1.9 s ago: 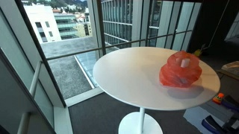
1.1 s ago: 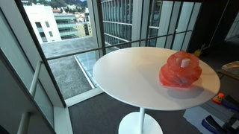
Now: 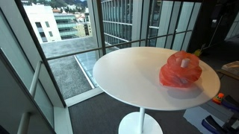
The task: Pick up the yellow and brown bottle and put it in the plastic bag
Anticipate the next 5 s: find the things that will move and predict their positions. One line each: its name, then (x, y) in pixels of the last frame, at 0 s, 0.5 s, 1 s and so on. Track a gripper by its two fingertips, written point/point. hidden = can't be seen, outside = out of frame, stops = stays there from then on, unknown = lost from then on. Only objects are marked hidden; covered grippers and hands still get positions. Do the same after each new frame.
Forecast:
black robot gripper: (212, 21)/(215, 21) (208, 24)/(212, 25) (199, 33)/(203, 34) (192, 41)/(197, 42) (189, 43)/(193, 45) (186, 45)/(191, 46) (184, 49)/(188, 51) (182, 53)/(186, 55) (183, 55)/(185, 56) (185, 52)/(186, 53) (186, 42)/(188, 43)

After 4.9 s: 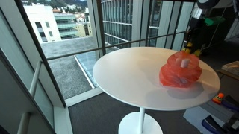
yellow and brown bottle: (186, 51) (186, 42) (188, 36) (193, 38) (193, 43) (190, 45) (187, 47) (181, 55) (179, 61) (180, 65) (181, 66)
black robot gripper: (186, 45)/(188, 46) (186, 35)/(187, 36) (190, 27)/(189, 29) (195, 28)/(194, 30) (195, 33)/(194, 34) (193, 35)/(191, 36) (190, 37)/(188, 39) (182, 47)/(180, 48) (179, 53)/(177, 55) (180, 58)/(178, 59) (181, 59)/(179, 60)

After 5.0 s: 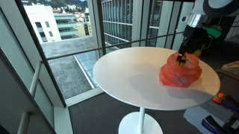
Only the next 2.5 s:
black robot gripper: (181, 59)/(179, 60) (181, 60)/(179, 61) (182, 60)/(179, 62) (185, 57)/(180, 61) (187, 49)/(184, 53) (194, 38)/(192, 40)

